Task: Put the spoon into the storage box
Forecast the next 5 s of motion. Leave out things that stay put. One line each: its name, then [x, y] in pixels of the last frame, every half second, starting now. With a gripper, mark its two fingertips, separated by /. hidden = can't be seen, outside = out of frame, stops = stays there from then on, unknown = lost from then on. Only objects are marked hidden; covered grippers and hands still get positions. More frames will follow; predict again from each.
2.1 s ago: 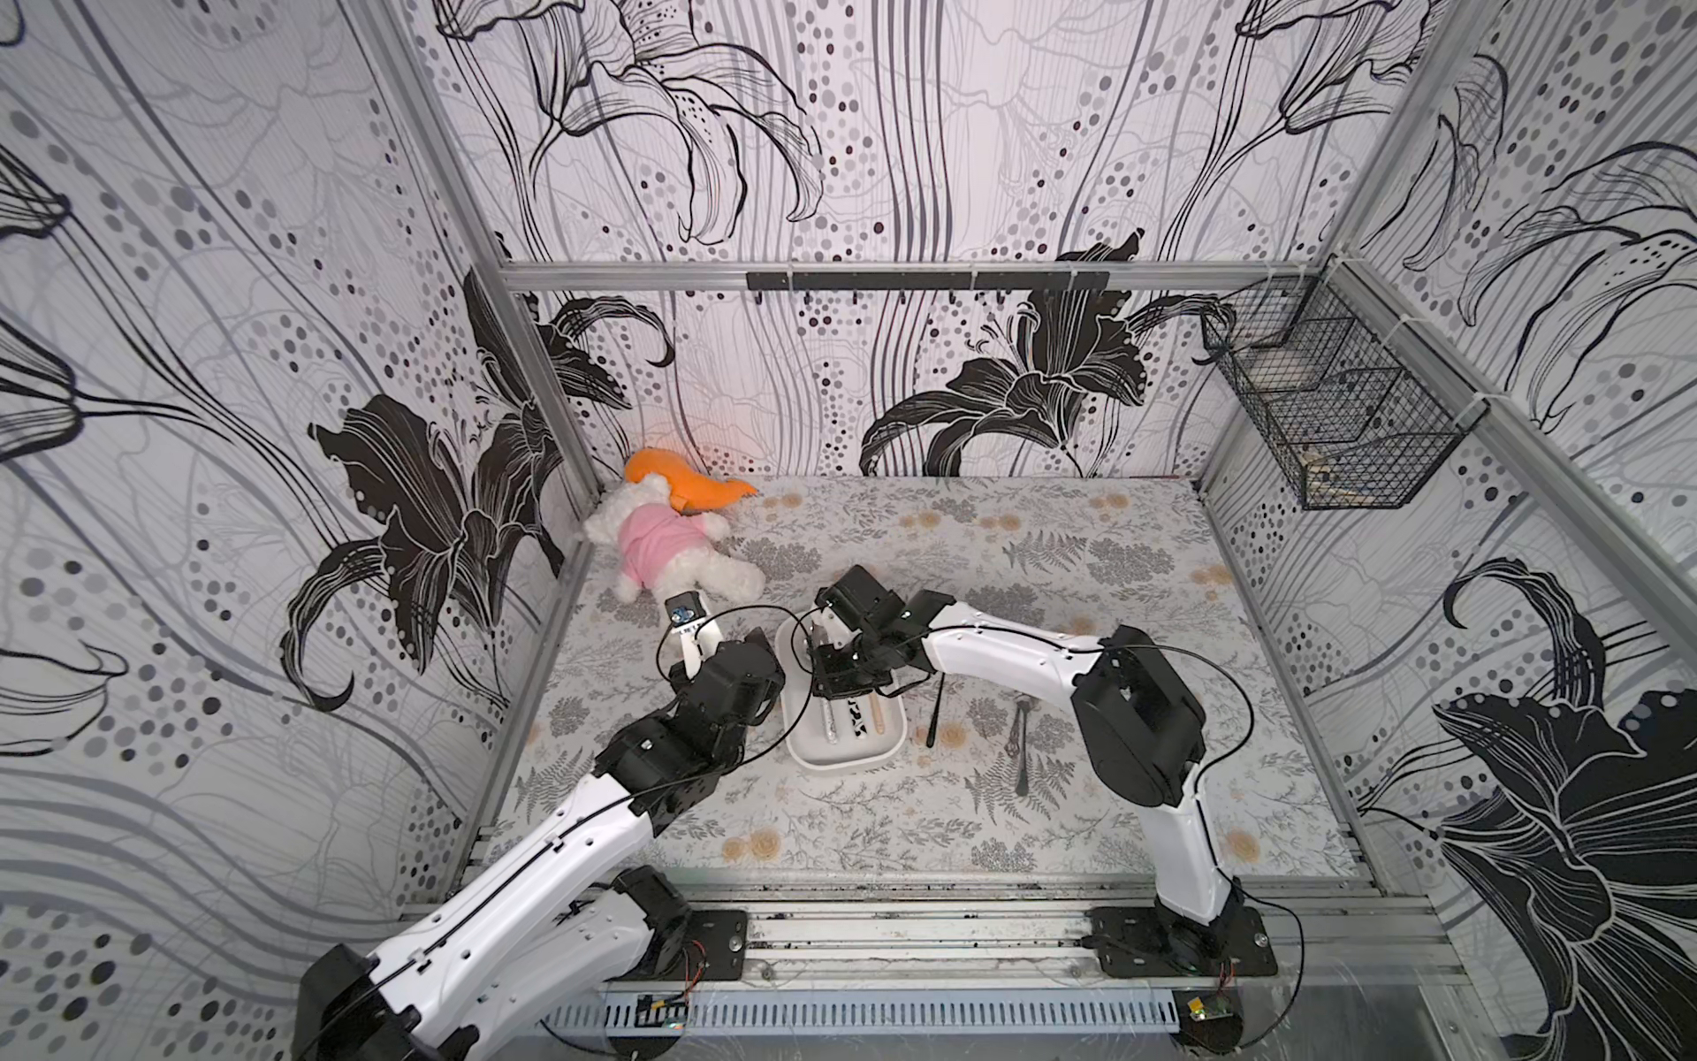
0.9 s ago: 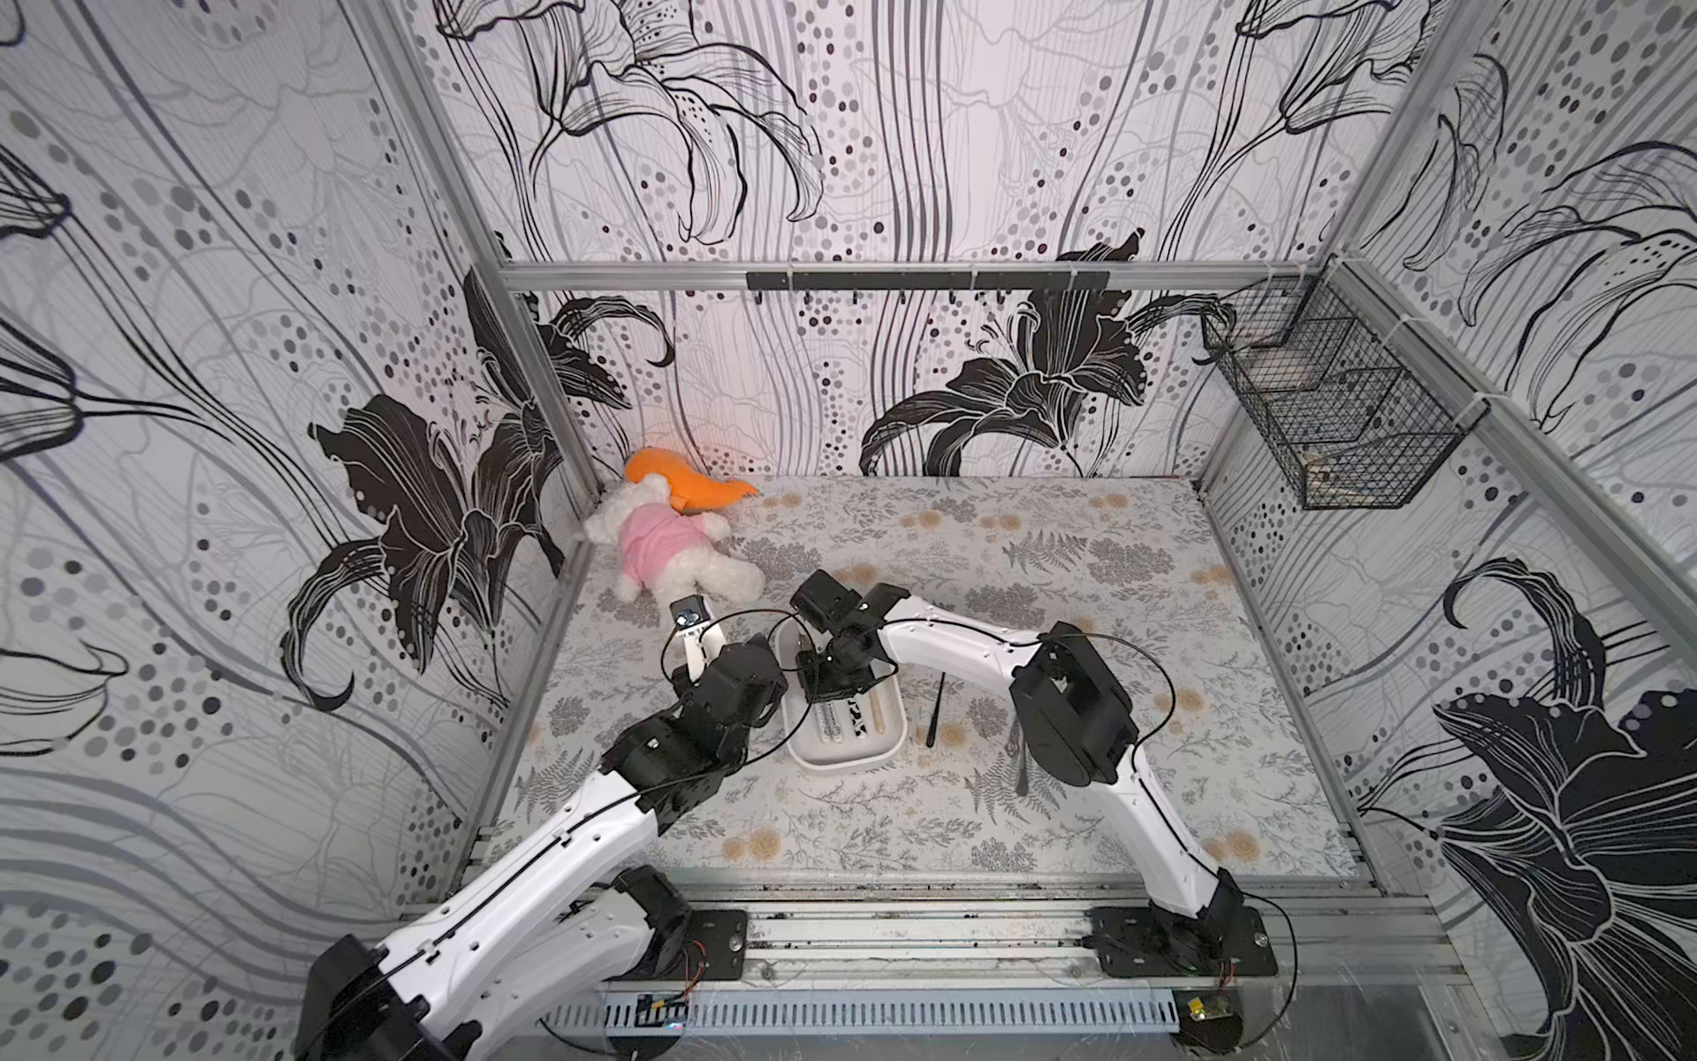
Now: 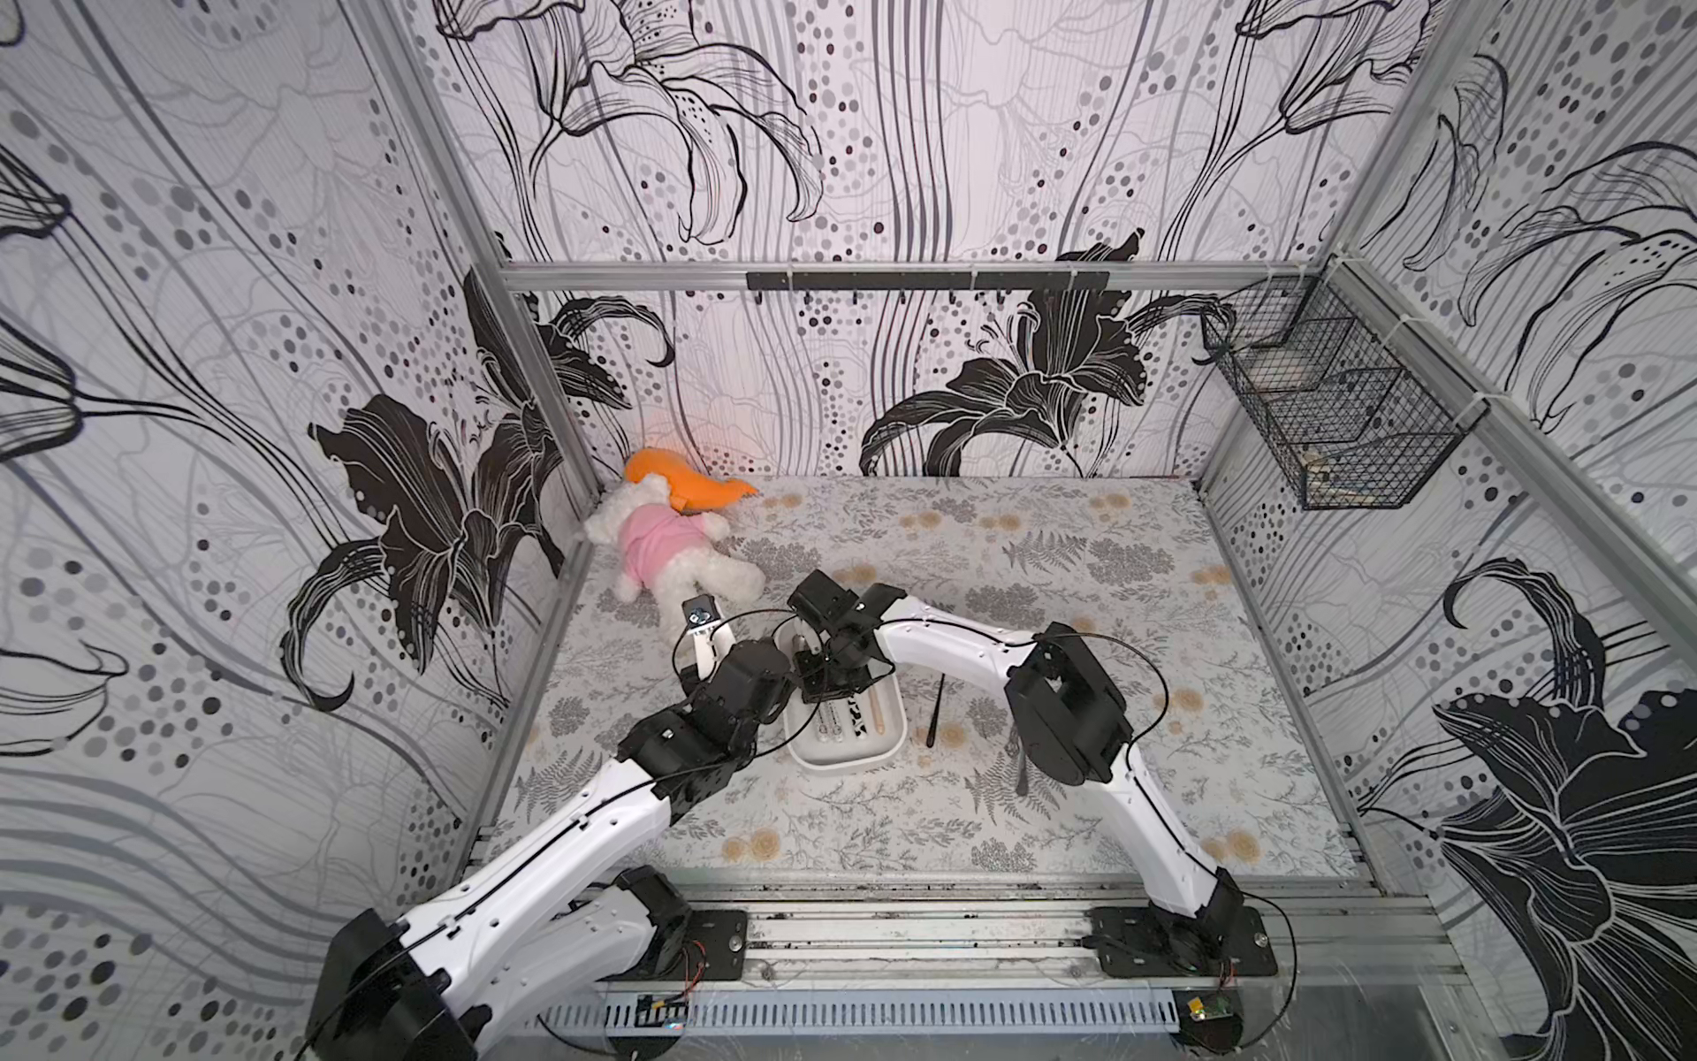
black spoon: [939, 695] [939, 695] [939, 695] [939, 695] [939, 695] [939, 695] [939, 695] [939, 692] [941, 663] [894, 651] [848, 683]
robot's left gripper: [718, 660]/[768, 644] [718, 660]/[768, 644] [724, 648]/[775, 633] [861, 622]/[909, 621] [937, 662]/[973, 667] [928, 664]/[956, 668] [937, 667]/[943, 668] [936, 661]/[939, 661] [939, 627]/[942, 627] [892, 613]/[895, 613] [823, 660]/[826, 660]
robot's right gripper: [807, 695]/[817, 694] [802, 694]/[813, 692] [833, 649]/[846, 647] [997, 609]/[1009, 612] [1059, 629]/[1070, 633] stops

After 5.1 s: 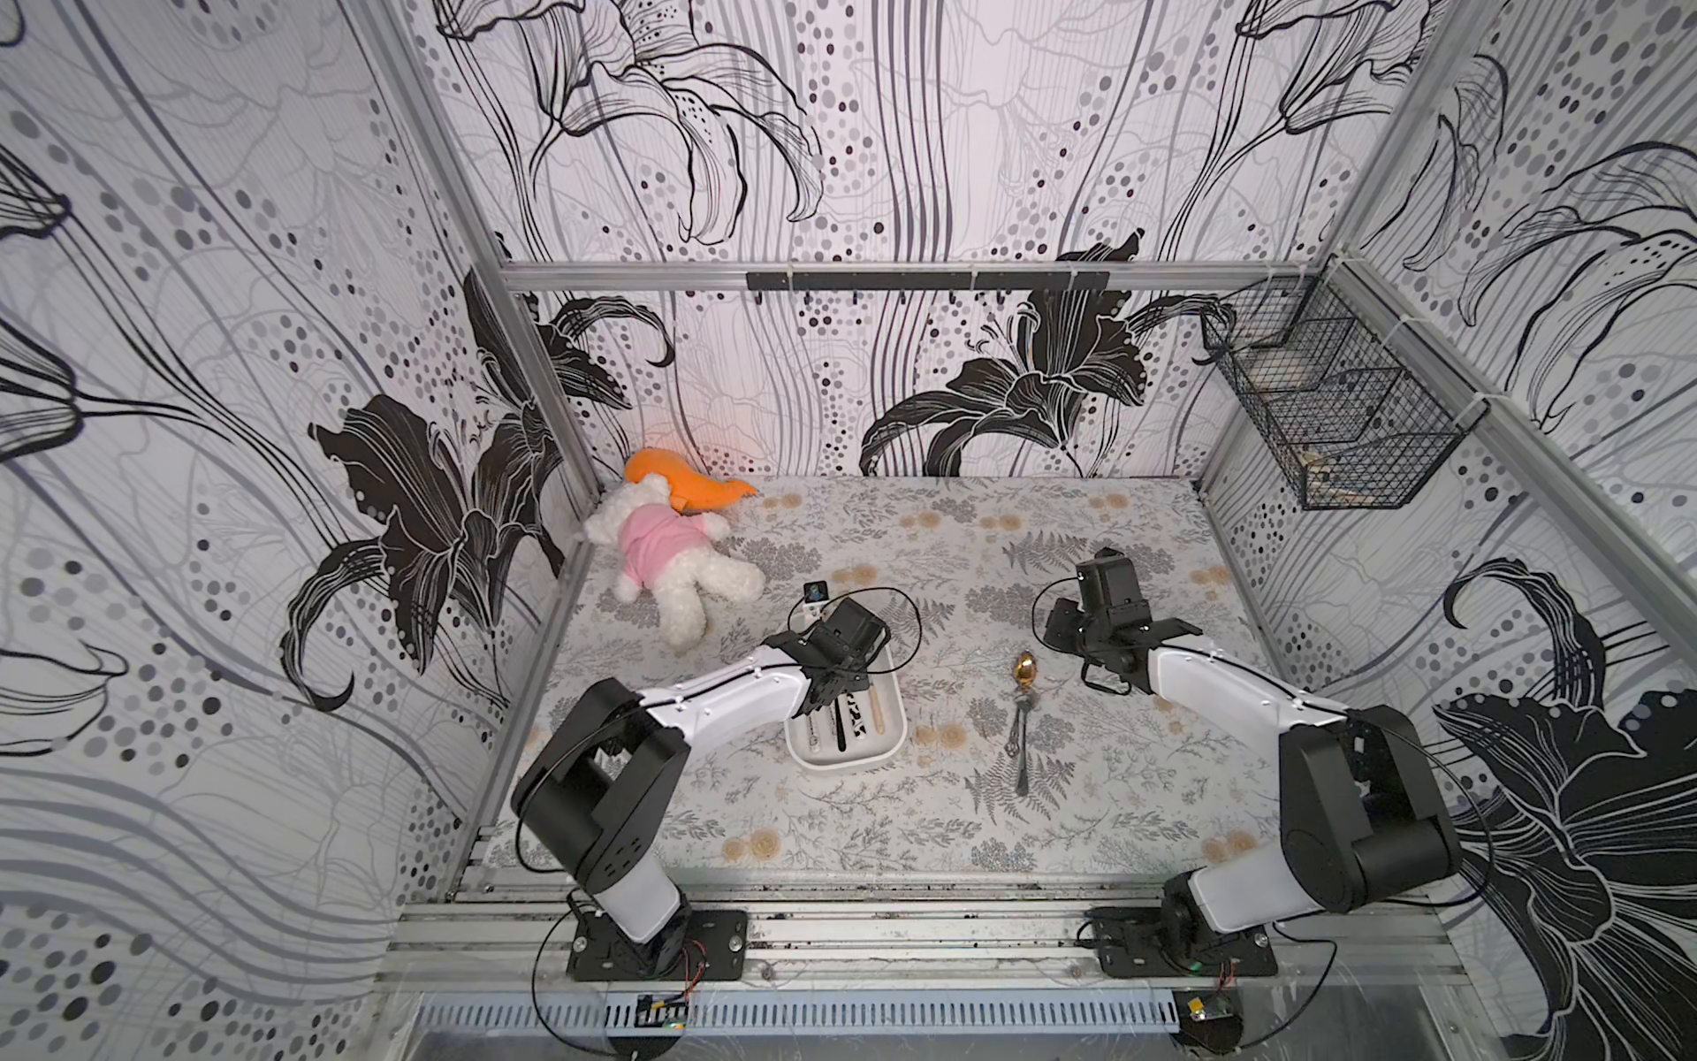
silver spoon: [1023, 740] [1023, 740] [1023, 740] [1023, 740] [1023, 740] [1021, 737] [1018, 711] [986, 639] [956, 629] [952, 632] [942, 641]
robot's left gripper: [828, 665]/[831, 664] [828, 671]/[831, 670] [818, 670]/[840, 666] [789, 618]/[827, 608] [782, 639]/[819, 629] [784, 638]/[821, 628] [794, 639]/[831, 630] [832, 644]/[866, 639] [932, 655]/[968, 660] [921, 651]/[954, 655] [934, 653]/[938, 654]
robot's right gripper: [1056, 623]/[1066, 627] [1052, 626]/[1062, 630] [1049, 627]/[1059, 631] [1042, 651]/[1054, 654] [1014, 727]/[1027, 729] [1019, 729]/[1025, 730] [1017, 702]/[1017, 702] [984, 616]/[985, 616] [947, 598]/[947, 598] stops

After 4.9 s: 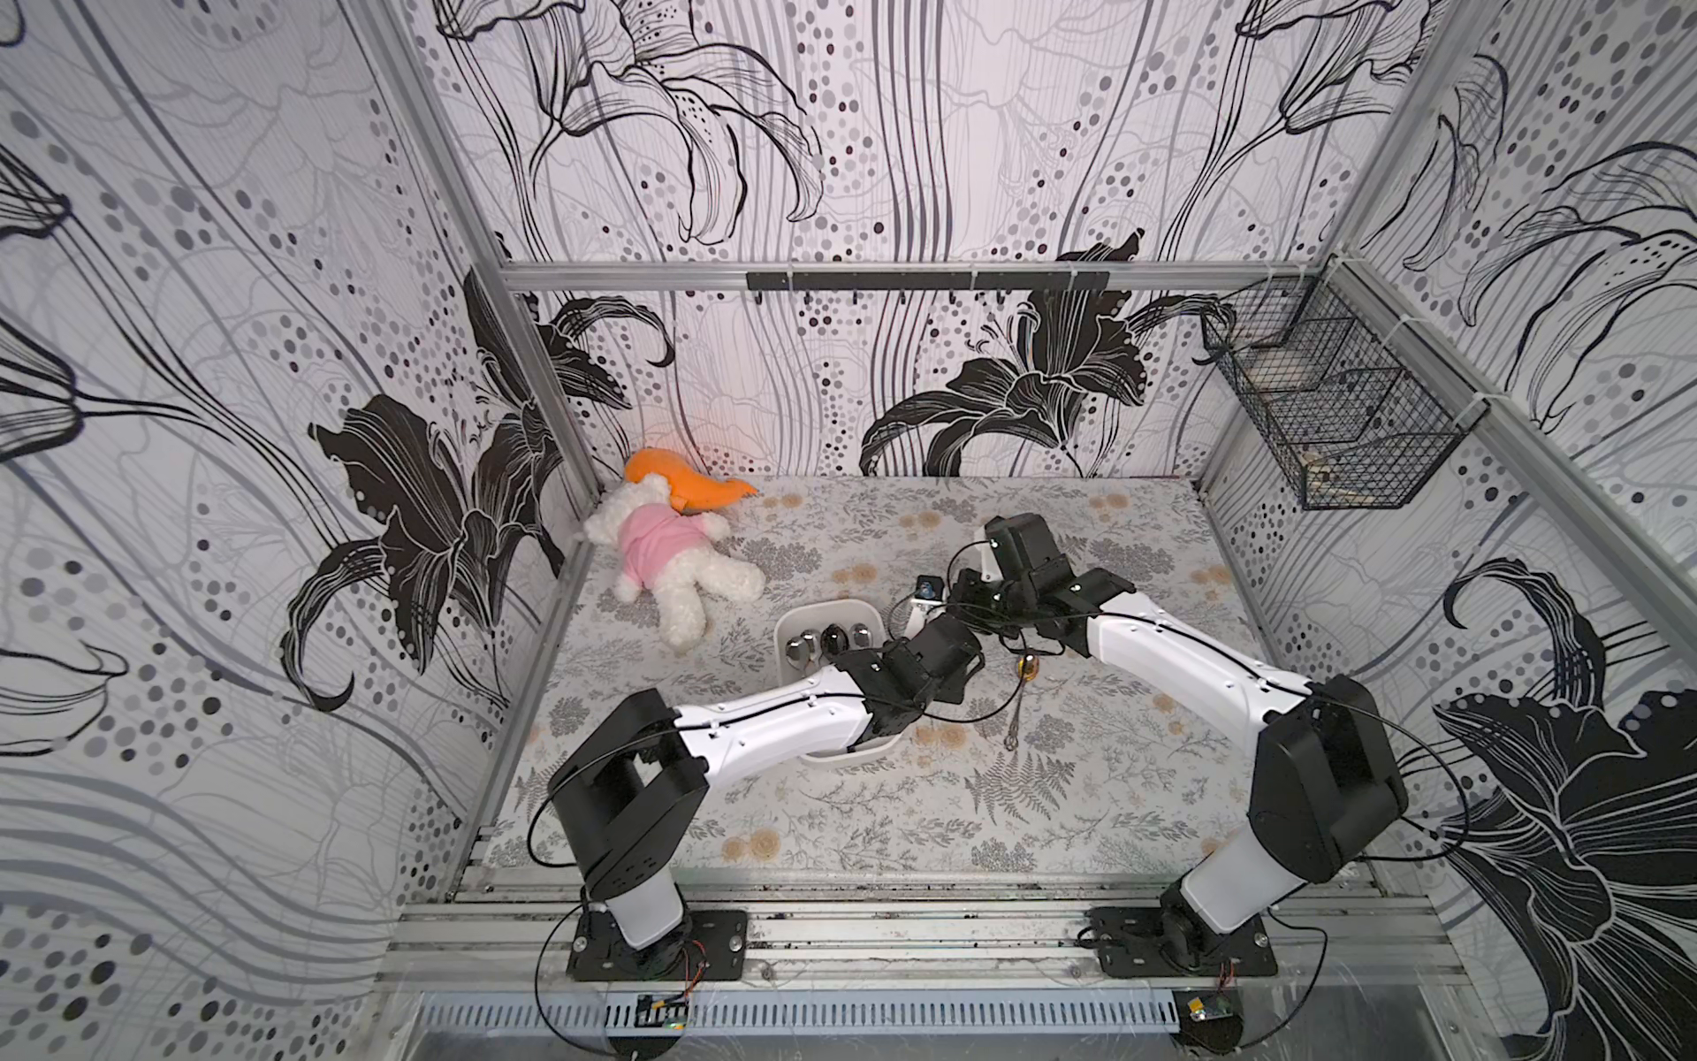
silver spoon: [952, 634] [904, 671] [867, 676] stops
robot's left gripper: [934, 653]/[938, 654] [895, 678]/[898, 678] [857, 695]/[860, 693] [862, 708]/[865, 707] [859, 715]/[866, 711] [848, 712]/[872, 700] [794, 654]/[827, 641] [767, 655]/[803, 641] [761, 655]/[797, 642] stops
robot's right gripper: [944, 606]/[945, 607] [945, 594]/[961, 596] [977, 601]/[992, 600] [979, 597]/[995, 597] [980, 600]/[996, 600] [982, 602]/[998, 602] [1011, 662]/[1028, 663] [1014, 706]/[1029, 706] [1016, 701]/[1024, 701] [1024, 693]/[1027, 693] [1024, 686]/[1026, 686]

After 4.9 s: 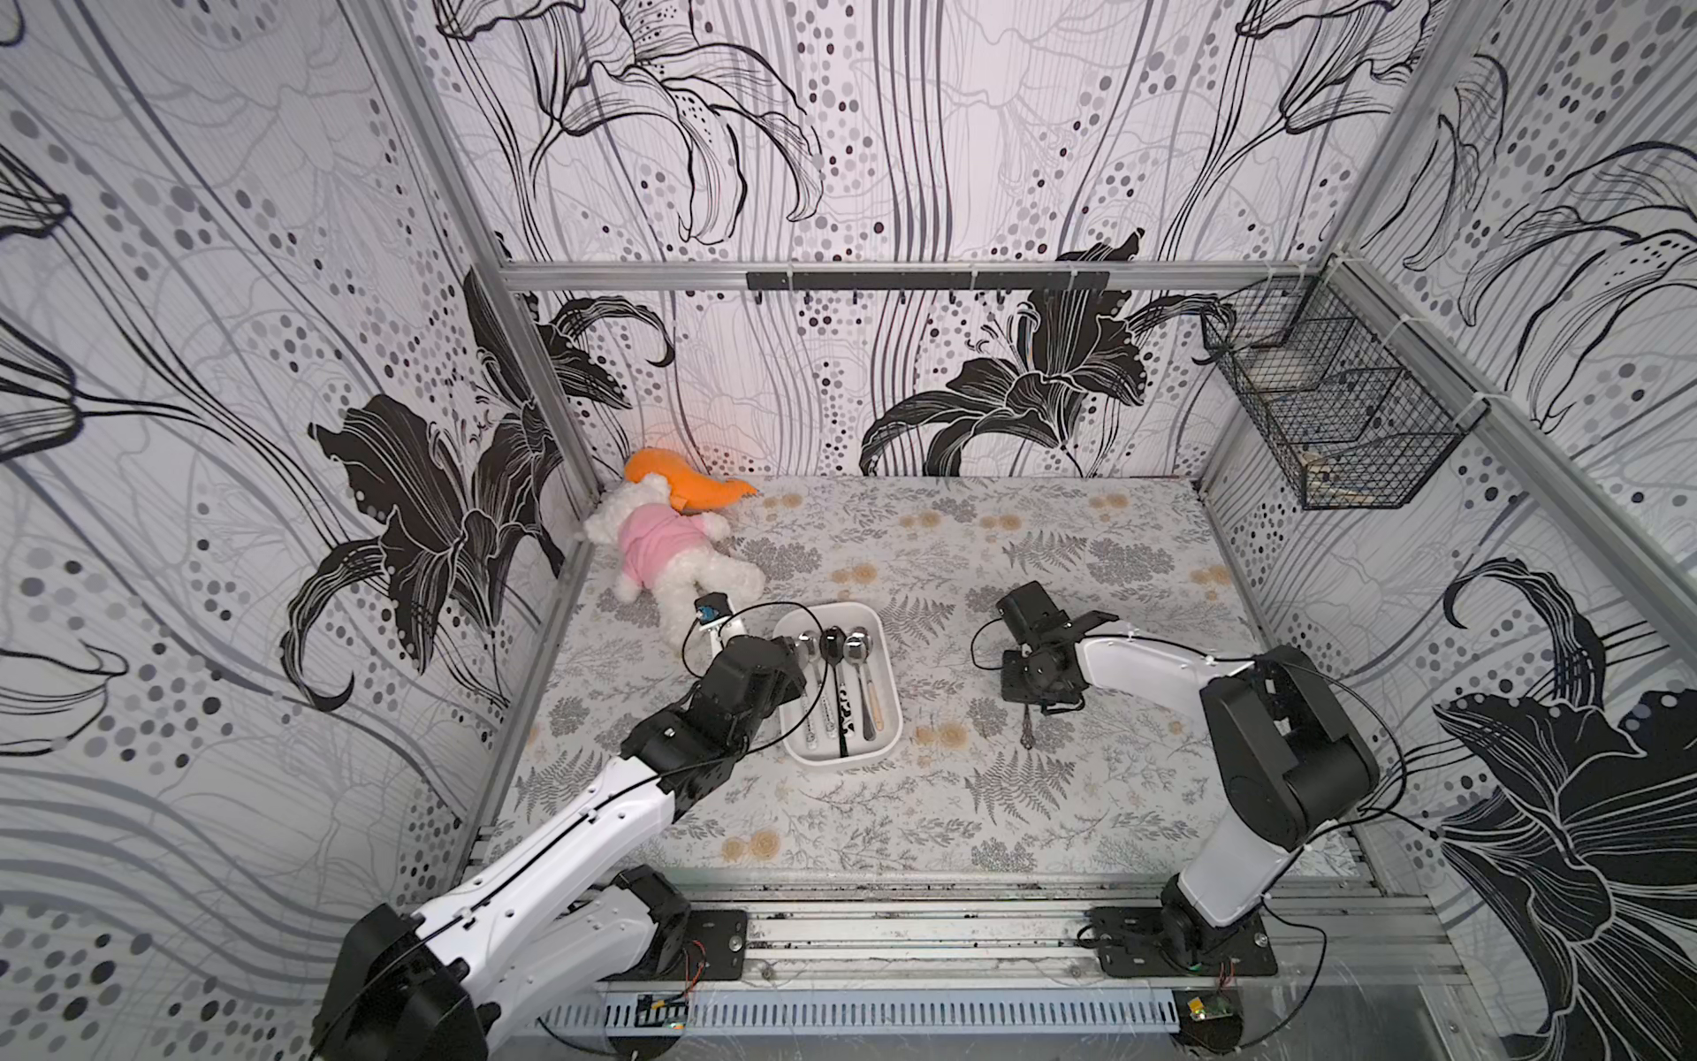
spoon with gold bowl: [1026, 700] [978, 645] [822, 653] [827, 684] stops
robot's left gripper: [755, 657]/[792, 644] [746, 659]/[783, 645] [718, 668]/[758, 651] [713, 673]/[754, 656] [713, 671]/[755, 653] [690, 657]/[746, 630] [632, 655]/[701, 620] [620, 650]/[687, 625] [654, 627]/[720, 614] stops
robot's right gripper: [1025, 691]/[1027, 691] [974, 632]/[976, 632] [831, 643]/[833, 643] [827, 674]/[829, 674] [824, 681]/[833, 680] [853, 610]/[871, 607] [1027, 564]/[1079, 569] [1114, 607]/[1170, 619] [1125, 619]/[1180, 630] [1111, 631]/[1175, 635] [1107, 626]/[1171, 628]

